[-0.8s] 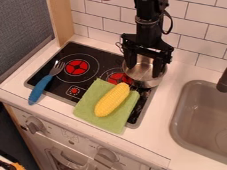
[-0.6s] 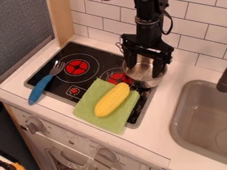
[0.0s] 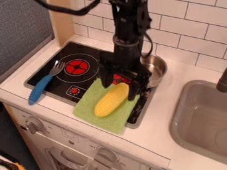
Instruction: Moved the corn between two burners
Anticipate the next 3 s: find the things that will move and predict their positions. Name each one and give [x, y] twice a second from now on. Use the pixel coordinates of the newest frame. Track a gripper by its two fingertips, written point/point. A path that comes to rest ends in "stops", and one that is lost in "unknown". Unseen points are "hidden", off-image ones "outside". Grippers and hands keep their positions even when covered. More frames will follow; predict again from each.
yellow corn cob: [112, 100] [112, 101] [112, 102] [108, 95] [90, 54] [86, 54] [84, 54]
black robot gripper: [106, 87]/[131, 100] [105, 96]/[127, 109] [105, 100]/[123, 110] [101, 94]/[118, 102] [83, 54]/[99, 59] [79, 54]/[95, 59] [77, 55]/[92, 59]

